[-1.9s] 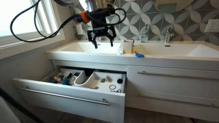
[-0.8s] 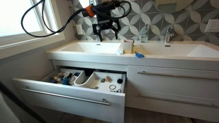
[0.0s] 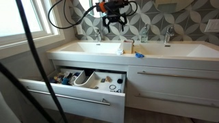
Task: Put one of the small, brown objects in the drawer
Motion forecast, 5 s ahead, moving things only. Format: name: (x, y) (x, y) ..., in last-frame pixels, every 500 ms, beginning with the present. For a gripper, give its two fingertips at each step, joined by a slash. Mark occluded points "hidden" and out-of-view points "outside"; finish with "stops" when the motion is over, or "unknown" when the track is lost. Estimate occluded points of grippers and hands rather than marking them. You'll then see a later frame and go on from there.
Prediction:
small brown wooden box: (128, 47) (128, 47) (128, 47) (128, 47) (128, 47) (128, 47) (129, 46) (127, 41) (114, 38) (103, 41) (97, 50)
gripper: (123, 31)/(110, 32) (124, 32)/(111, 33) (125, 33)/(114, 34) (127, 35)/(116, 35) (127, 39)/(118, 38) (125, 42)/(122, 42) (125, 42)/(124, 42) (126, 37)/(125, 37) (111, 33)/(110, 33) (95, 34)/(94, 34) (93, 34)/(93, 34)

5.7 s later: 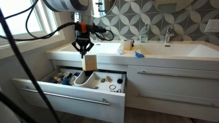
small brown wooden box: (90, 63) (93, 71) (92, 73) (95, 78) (96, 80) stops
gripper: (84, 58)/(83, 58) (87, 68)/(87, 68) (87, 69)/(87, 69) (90, 76)/(90, 76) (93, 78)/(93, 78) (92, 79)/(92, 79) (91, 80)/(91, 81) (93, 79)/(90, 83) (92, 75)/(84, 80) (95, 72)/(85, 76) (95, 74)/(85, 77)

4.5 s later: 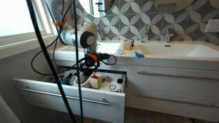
gripper: (95, 72)/(85, 76) (95, 73)/(85, 76) (98, 81)/(86, 82) (96, 86)/(90, 86) (96, 86)/(96, 86) (97, 86)/(97, 86) (97, 86)/(97, 86) (95, 87)/(95, 87) (94, 87)/(94, 87) (94, 78)/(93, 78) (101, 70)/(93, 72)

